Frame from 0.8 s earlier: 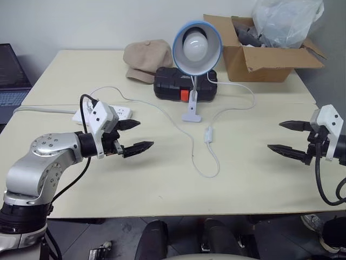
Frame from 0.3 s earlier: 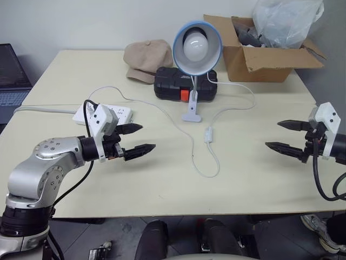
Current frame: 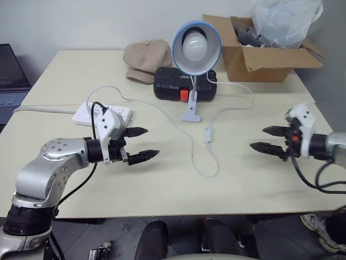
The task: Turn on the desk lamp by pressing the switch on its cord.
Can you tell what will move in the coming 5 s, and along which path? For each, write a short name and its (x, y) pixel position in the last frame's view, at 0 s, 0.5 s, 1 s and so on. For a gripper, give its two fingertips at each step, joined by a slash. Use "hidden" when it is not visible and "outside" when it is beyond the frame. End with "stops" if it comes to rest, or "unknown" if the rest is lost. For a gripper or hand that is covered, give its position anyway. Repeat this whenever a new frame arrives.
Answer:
white inline cord switch: (208, 135) (208, 135) (205, 135) (205, 135) (205, 135) (206, 131) (204, 129) (199, 131) (198, 126) (198, 121) (197, 121)
left gripper: (148, 131)/(159, 151) (163, 135)/(169, 159) (166, 136)/(172, 160) (167, 137)/(173, 161) (167, 137)/(174, 161) (168, 134)/(176, 158) (176, 127)/(184, 144) (188, 126)/(194, 139) (195, 126)/(201, 136) (196, 123)/(202, 130) (196, 123)/(202, 127)
right gripper: (262, 130)/(249, 145) (215, 129)/(213, 129) (204, 124)/(201, 124) (203, 125)/(197, 126) (202, 127)/(197, 128) (203, 124)/(200, 123) (200, 119)/(198, 118) (195, 122)/(193, 120) (194, 115)/(193, 113) (194, 109)/(193, 107) (193, 109)/(191, 108)

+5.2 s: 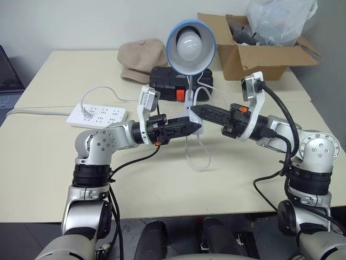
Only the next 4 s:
white inline cord switch: (196, 121) (195, 120) (194, 120) (199, 118) (204, 137) (210, 137) stops
left gripper: (197, 123)/(202, 126) (199, 124)/(203, 125) (197, 126)/(202, 129) (192, 140)/(194, 149) (187, 155)/(188, 172) (180, 153)/(185, 175) (168, 136)/(175, 158) (152, 116)/(163, 137) (146, 118)/(156, 138)
right gripper: (192, 109)/(190, 108) (191, 108)/(190, 106) (190, 108)/(188, 107) (196, 106)/(194, 104) (202, 128)/(200, 127) (208, 131)/(206, 129) (225, 130)/(220, 136) (246, 127)/(240, 144) (261, 123)/(254, 148)

